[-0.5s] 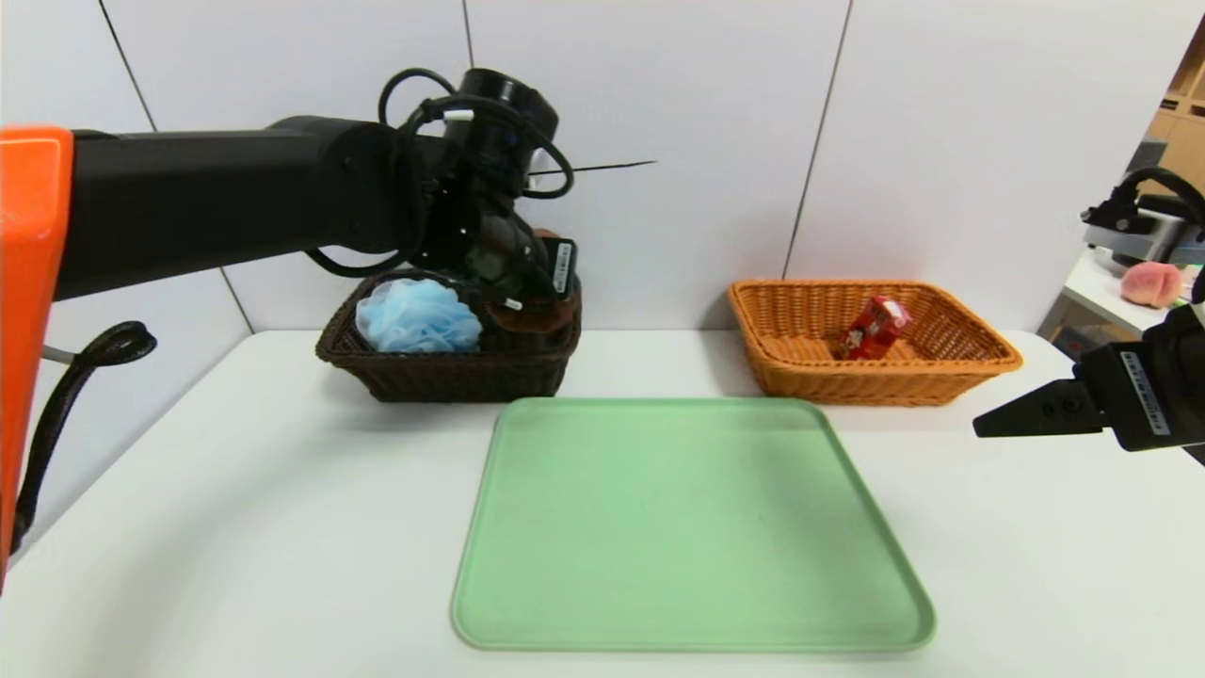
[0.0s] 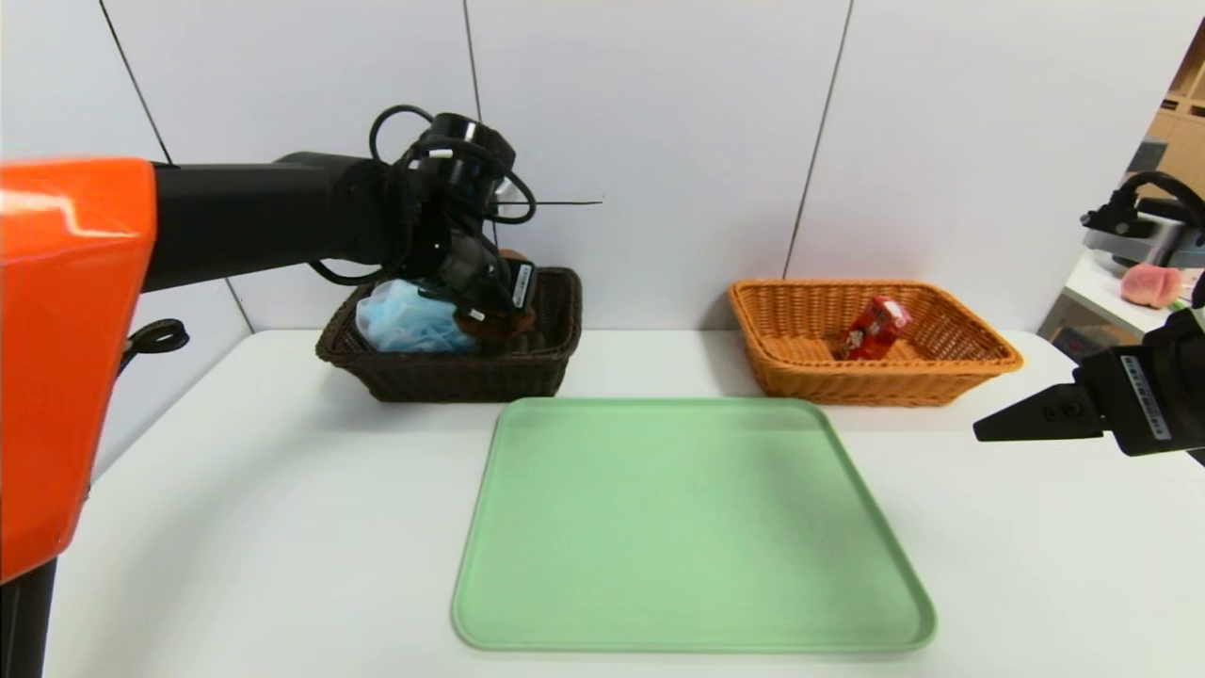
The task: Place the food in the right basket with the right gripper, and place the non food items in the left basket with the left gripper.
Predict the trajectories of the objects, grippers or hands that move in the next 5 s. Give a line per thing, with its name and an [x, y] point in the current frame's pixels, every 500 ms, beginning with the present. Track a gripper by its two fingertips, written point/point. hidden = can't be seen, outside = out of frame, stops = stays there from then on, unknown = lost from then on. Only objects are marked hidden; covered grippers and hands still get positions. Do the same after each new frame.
brown rolled towel: [497, 301] [507, 306] [516, 312] [525, 317] [526, 321] [527, 326] stops
robot's left gripper: [499, 293]/[519, 297] [522, 296]/[541, 299] [519, 309]/[537, 312] [520, 309]/[538, 311] [516, 305]/[534, 308] [503, 303]/[544, 308] [493, 296]/[552, 302] [470, 272]/[541, 276] [374, 238]/[468, 245] [137, 283]/[266, 311] outside/[46, 459]
robot's right gripper: [994, 427]/[1115, 415] [986, 435]/[1106, 420] [983, 437]/[1101, 421] [983, 438]/[1102, 422] [984, 438]/[1102, 421] [990, 438]/[1109, 421] [995, 436]/[1115, 420] [1008, 435]/[1128, 418] [1054, 425]/[1175, 407] [1184, 464]/outside outside

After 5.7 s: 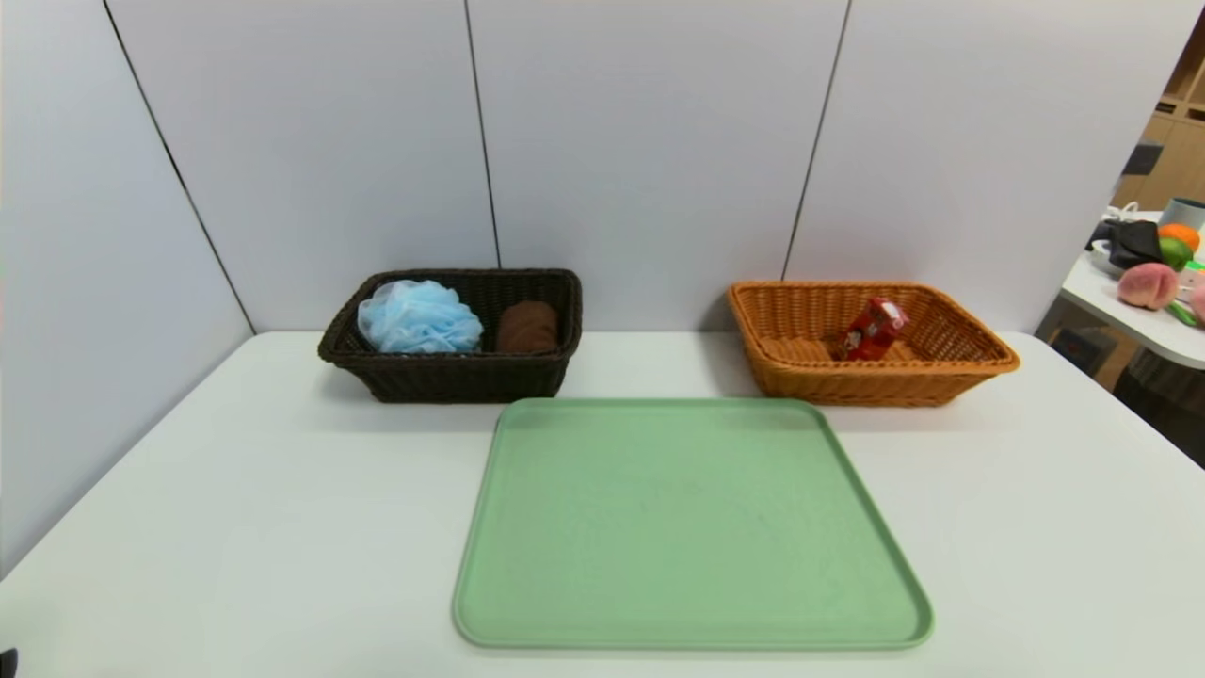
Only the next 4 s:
robot's left gripper: outside/[3, 666] outside outside outside outside outside outside outside outside

